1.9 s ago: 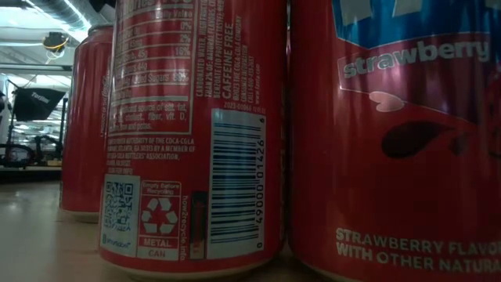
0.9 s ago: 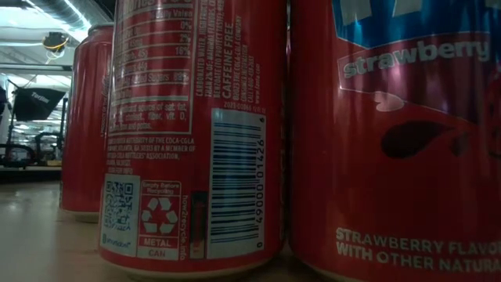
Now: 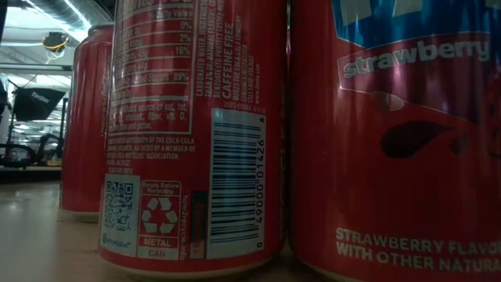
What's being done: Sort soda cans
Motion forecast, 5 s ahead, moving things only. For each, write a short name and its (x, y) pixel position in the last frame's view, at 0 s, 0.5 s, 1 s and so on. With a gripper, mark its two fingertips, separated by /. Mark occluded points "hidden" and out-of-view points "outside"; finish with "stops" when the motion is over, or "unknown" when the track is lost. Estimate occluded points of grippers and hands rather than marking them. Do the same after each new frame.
robot gripper: outside outside outside outside outside outside outside (117, 67)/(168, 51) (115, 76)/(166, 60) stops

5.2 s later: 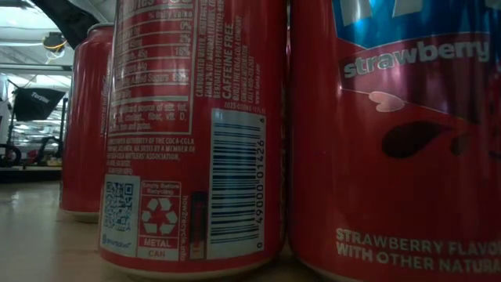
robot gripper: (116, 78)/(166, 63) (125, 59)/(176, 43) outside outside outside outside outside outside outside outside outside

